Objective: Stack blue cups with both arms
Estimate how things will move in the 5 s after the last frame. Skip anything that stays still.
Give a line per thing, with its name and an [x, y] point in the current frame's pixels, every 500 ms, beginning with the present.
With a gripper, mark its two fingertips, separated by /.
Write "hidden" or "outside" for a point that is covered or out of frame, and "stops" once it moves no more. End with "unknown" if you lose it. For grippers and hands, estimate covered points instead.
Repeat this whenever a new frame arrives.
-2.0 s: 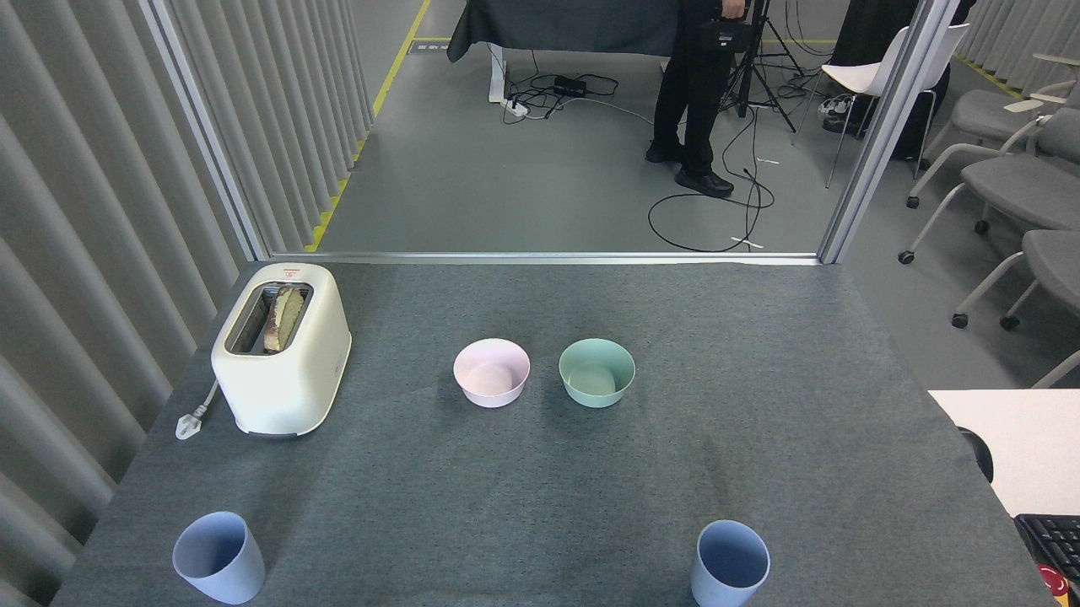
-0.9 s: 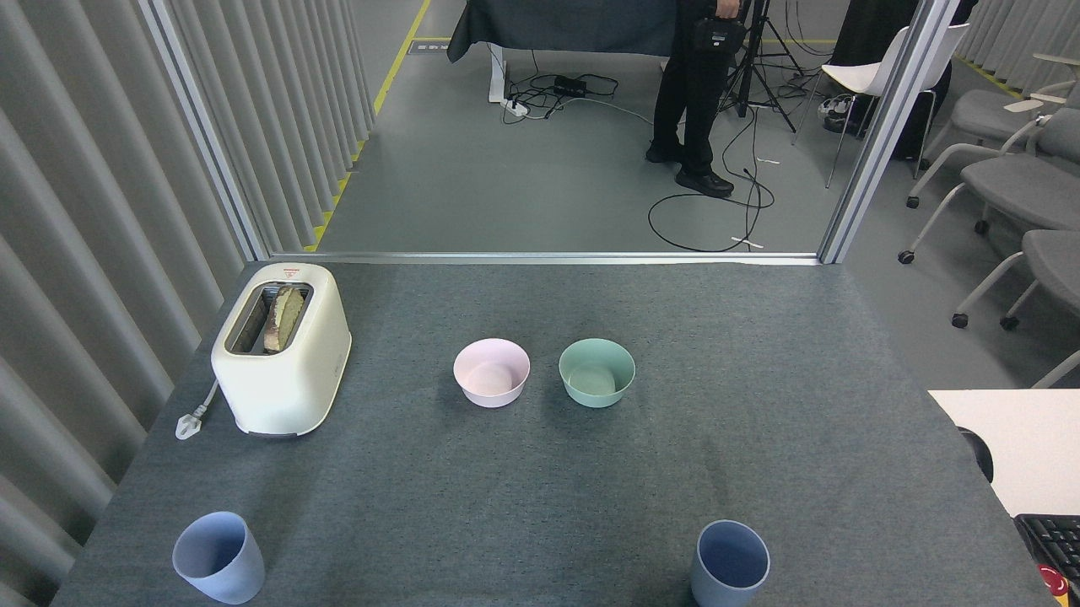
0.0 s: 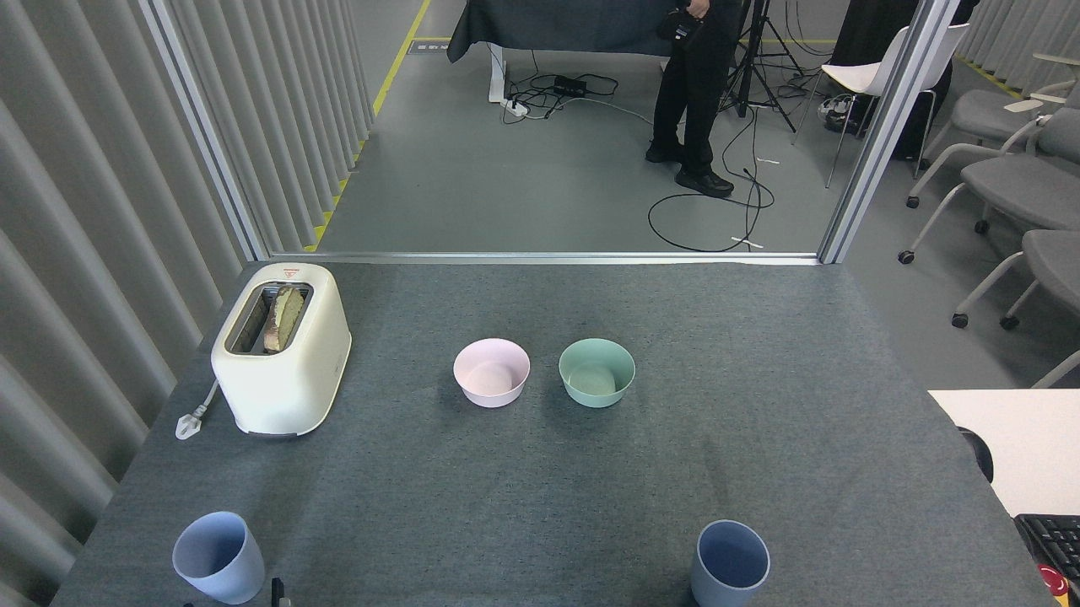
blue cup: [219, 558] [219, 558] [225, 553] [280, 546] [447, 555] [462, 530] stops
robot's left gripper: [201, 605]/[281, 583] [195, 588]/[274, 564] [214, 554]/[263, 540] [285, 524]/[316, 521] [456, 546]/[485, 554] [461, 517]/[495, 527] [463, 524]/[506, 536] [447, 547]/[513, 565] outside outside outside
robot's right gripper: outside outside outside outside outside outside outside outside outside outside [773, 600]/outside

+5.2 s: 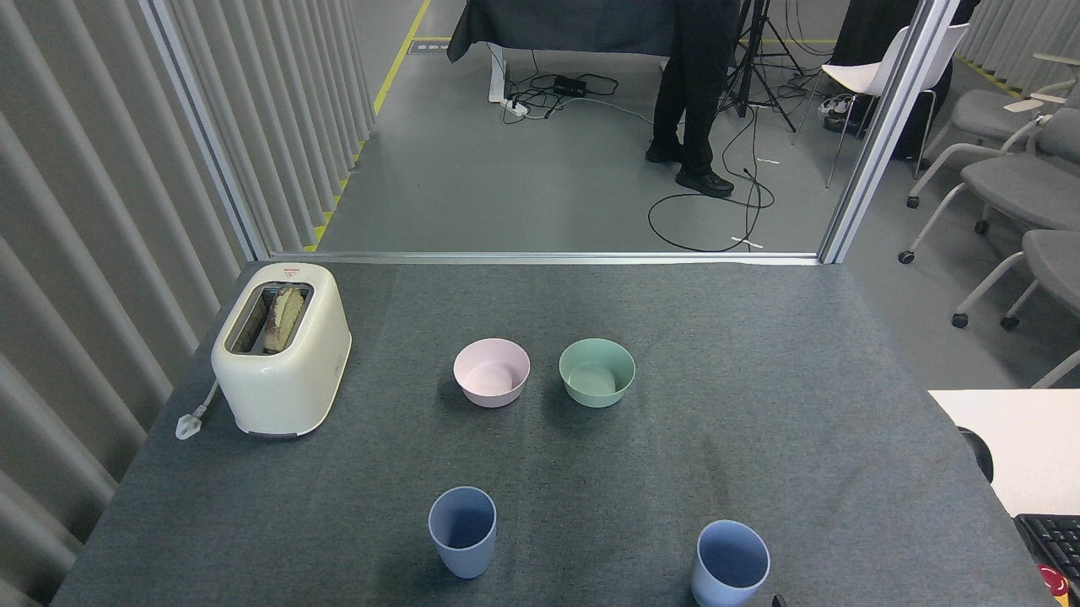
blue cup: [729, 565] [729, 565] [729, 565] [718, 555] [605, 489] [487, 454] [457, 472] [457, 486] [459, 492] [459, 508] [459, 511]
robot's right gripper: [769, 592]/outside [748, 577]/[680, 596] [750, 570]/[682, 588] [719, 550]/[681, 562] [615, 453]/[576, 468] [489, 435]/[448, 462] [466, 451]/[422, 484] [467, 470]/[423, 502] [479, 475]/[422, 517] [477, 465]/[413, 510] [567, 424]/[499, 456]

